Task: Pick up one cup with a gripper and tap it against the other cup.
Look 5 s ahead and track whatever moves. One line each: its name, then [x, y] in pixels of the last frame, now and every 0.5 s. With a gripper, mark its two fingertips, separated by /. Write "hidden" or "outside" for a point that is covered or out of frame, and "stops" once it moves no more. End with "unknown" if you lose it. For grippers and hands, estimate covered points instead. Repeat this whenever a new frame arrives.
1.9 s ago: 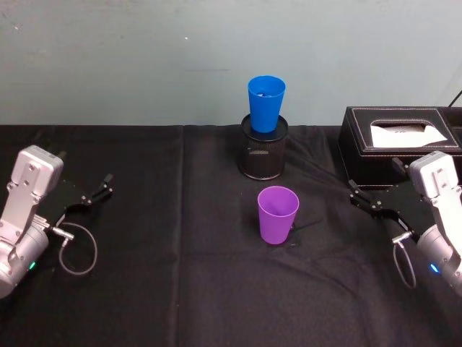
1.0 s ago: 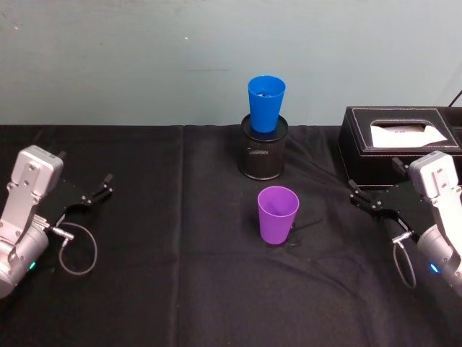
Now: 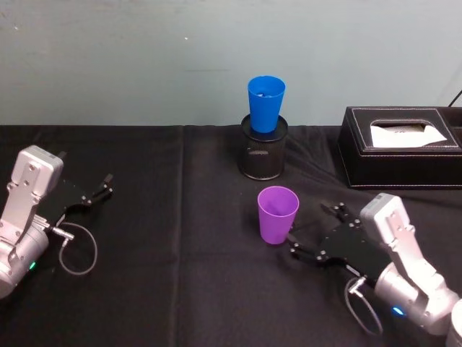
purple plastic cup: [277, 214] [277, 214] [277, 214] [277, 214] [275, 214] [278, 206] [286, 179] [289, 170] stops
robot's right gripper: [287, 237]/[320, 205] [266, 224]/[300, 197] [252, 221]/[285, 198] [252, 220]/[285, 198] [255, 217]/[282, 199] [258, 209]/[283, 193] [269, 179]/[295, 164] [269, 170]/[296, 156] stops

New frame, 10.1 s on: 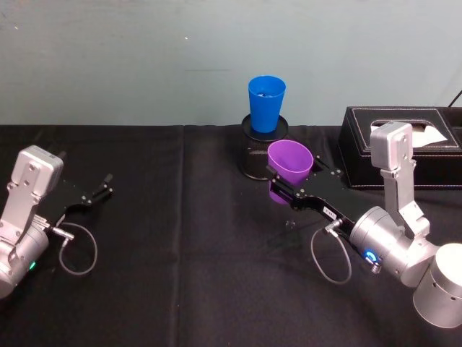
purple plastic cup: [288, 171] [288, 171] [288, 171] [288, 171] [282, 165] [277, 148] [275, 132] [276, 126] stops
robot's right gripper: [269, 170]/[296, 156] [269, 170]/[296, 156] [269, 170]/[296, 156] [269, 170]/[296, 156] [266, 166]/[293, 151] [255, 143]/[281, 133] [257, 126]/[283, 120] [257, 118]/[283, 113] stops

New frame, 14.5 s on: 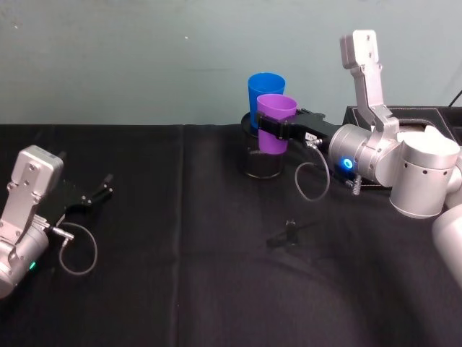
purple plastic cup: [275, 123] [275, 123] [275, 123] [275, 123] [276, 133] [276, 158] [274, 180] [271, 202] [273, 211] [277, 214] [278, 215]
robot's right gripper: [257, 116]/[283, 111] [257, 116]/[283, 111] [257, 116]/[283, 111] [257, 116]/[283, 111] [258, 122]/[283, 115] [256, 161]/[284, 147] [250, 197]/[279, 182] [251, 210]/[278, 195] [249, 212]/[281, 195] [260, 184]/[301, 168] [319, 171]/[366, 161]

